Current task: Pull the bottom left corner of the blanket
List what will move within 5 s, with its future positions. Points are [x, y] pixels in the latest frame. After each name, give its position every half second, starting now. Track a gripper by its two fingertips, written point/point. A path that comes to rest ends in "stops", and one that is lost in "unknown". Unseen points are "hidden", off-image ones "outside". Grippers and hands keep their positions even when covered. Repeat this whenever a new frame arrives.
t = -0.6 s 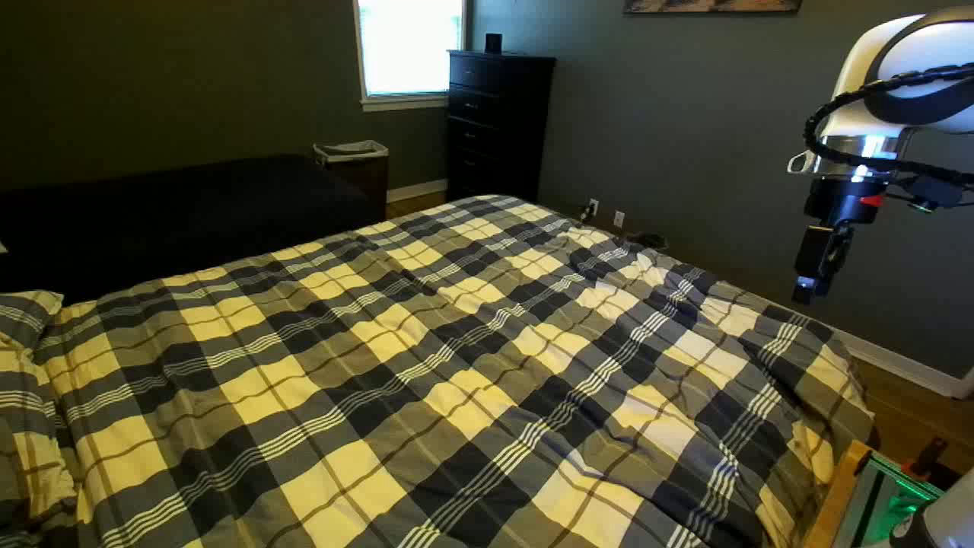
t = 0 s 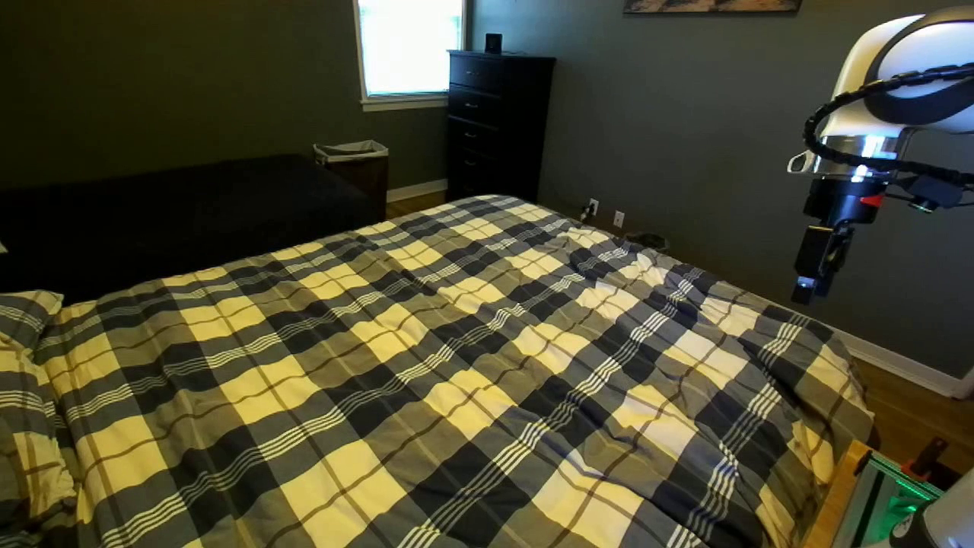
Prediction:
gripper: [818, 295]/[803, 303] [842, 272]/[811, 284] [839, 274]/[800, 285] [834, 289]/[794, 298] [830, 309]/[790, 318] [813, 315]/[775, 325] [826, 323]/[788, 333] [821, 334]/[782, 340] [813, 343]/[776, 350] [819, 349]/[781, 356] [829, 356]/[791, 362]

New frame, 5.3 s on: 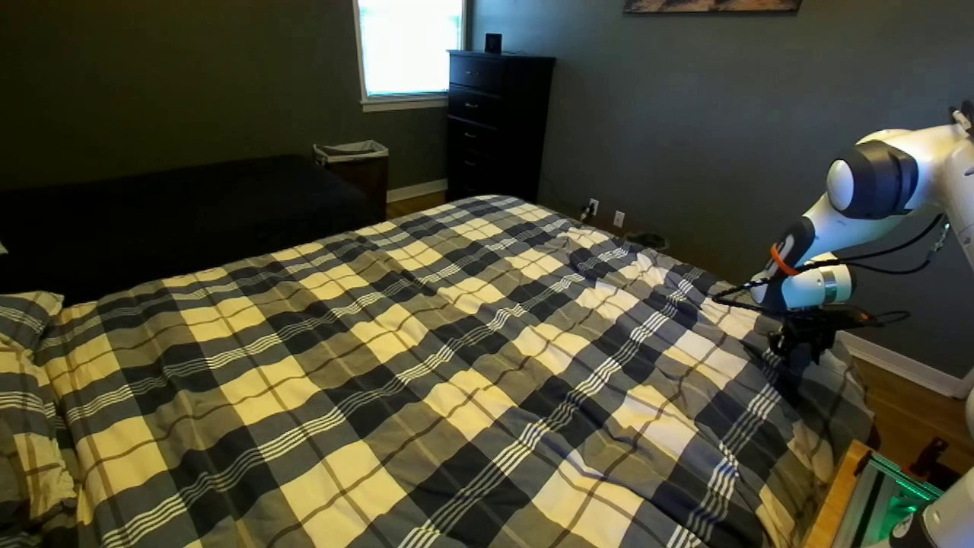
plaid blanket: [460, 393] [460, 393] [459, 392] [457, 391] [451, 392] [445, 393] [442, 393] stops
gripper: [816, 362]/[789, 366] [800, 361]/[794, 362] [784, 341]/[783, 341] [748, 315]/[747, 315] [709, 292]/[708, 293] [676, 278]/[675, 279] [657, 279]/[657, 279] [650, 282]/[649, 284] [661, 268]/[658, 283] [703, 273]/[696, 294] [724, 280]/[709, 294]

